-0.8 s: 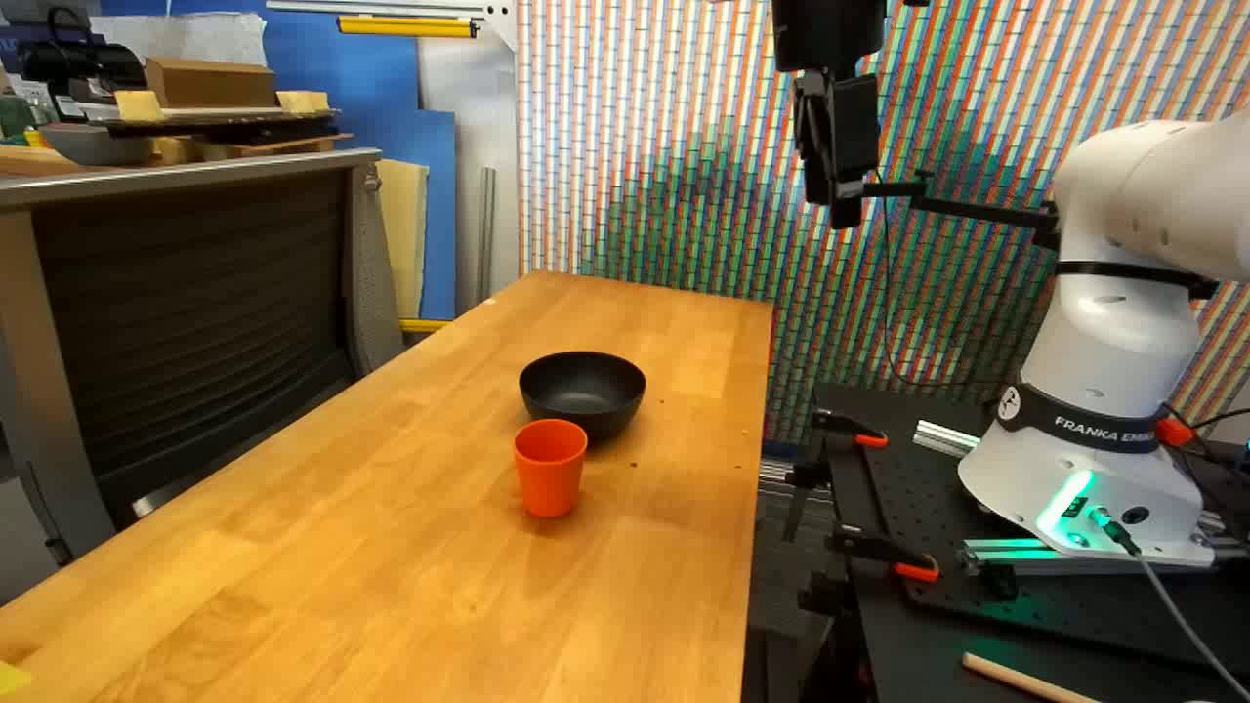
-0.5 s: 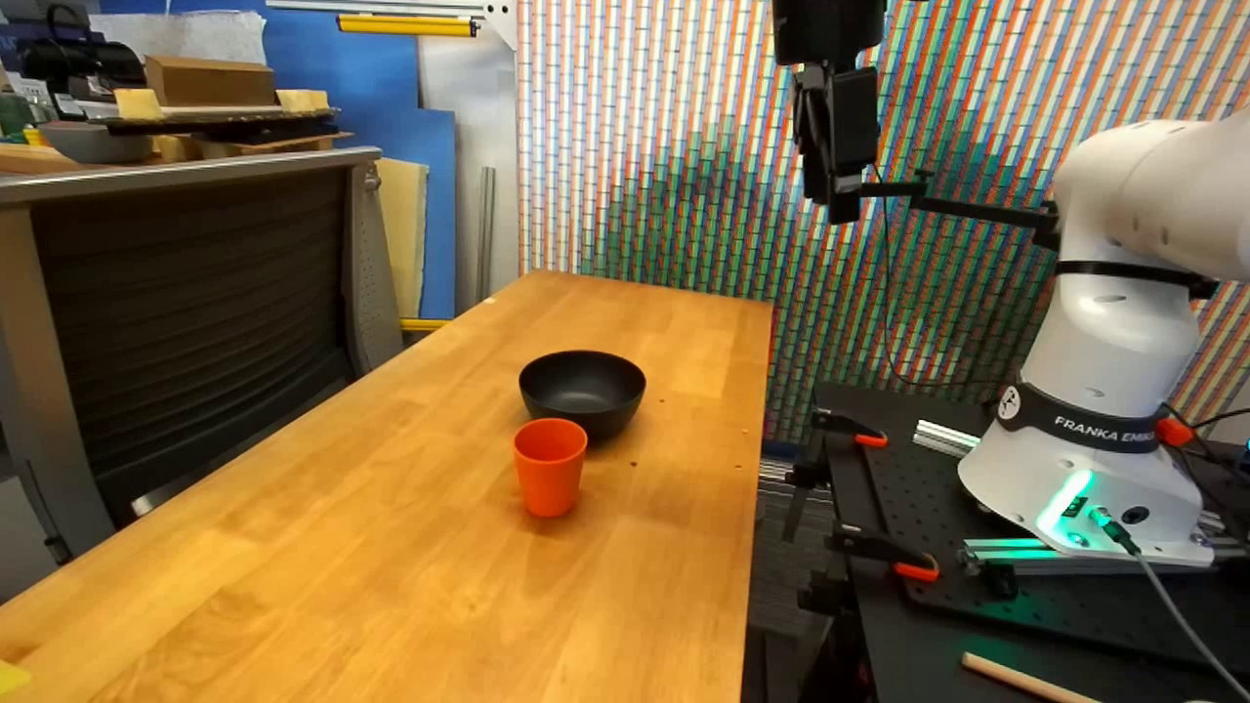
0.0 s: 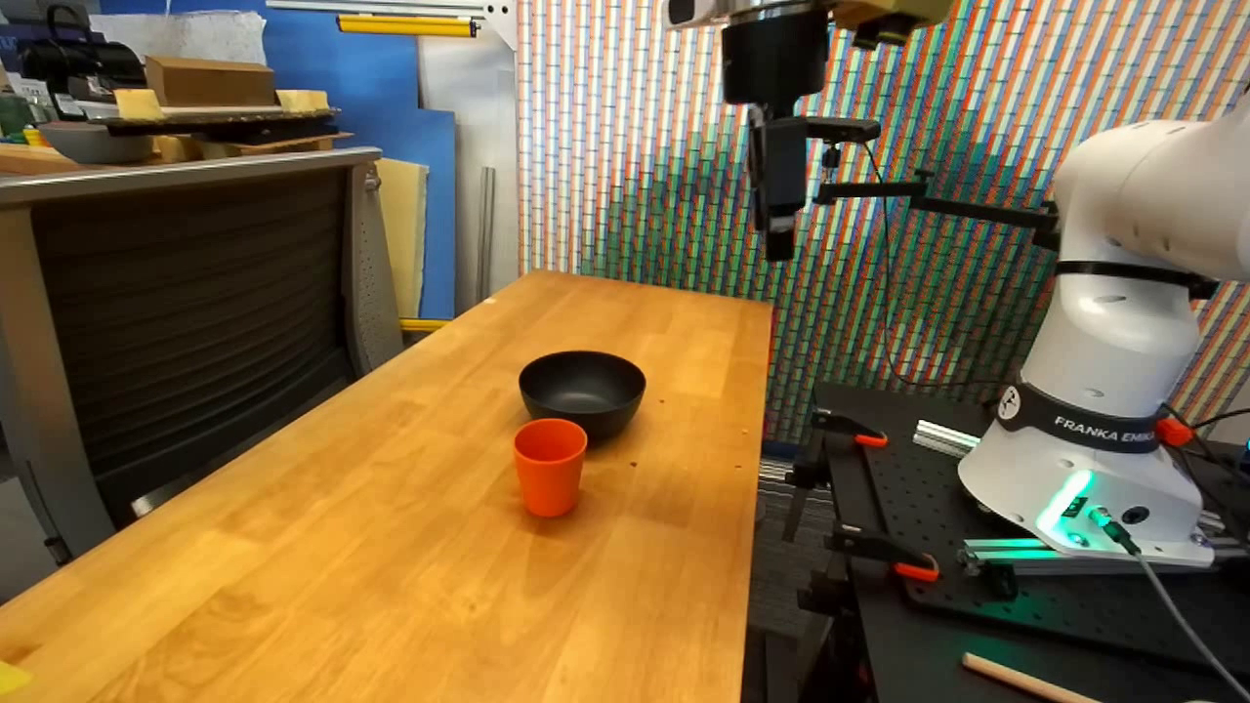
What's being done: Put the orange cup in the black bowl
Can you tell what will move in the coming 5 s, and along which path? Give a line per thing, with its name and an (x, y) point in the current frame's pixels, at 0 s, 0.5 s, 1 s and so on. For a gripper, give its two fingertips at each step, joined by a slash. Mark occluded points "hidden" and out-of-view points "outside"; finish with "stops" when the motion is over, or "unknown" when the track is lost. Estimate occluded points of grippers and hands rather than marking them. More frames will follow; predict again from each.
orange cup: (551, 467) (551, 467) (551, 467) (551, 467) (552, 467) (554, 466) (552, 435) (562, 324) (580, 349) (596, 374) (576, 390)
gripper: (763, 230)/(776, 260) (652, 348)/(649, 396) (599, 410)/(591, 471) (555, 432)/(545, 497) (555, 464)/(548, 505) (554, 493)/(553, 498) (546, 458)/(545, 462) (554, 331)/(551, 335) (592, 340)/(588, 344) (585, 388)/(582, 391) (565, 412)/(555, 421)

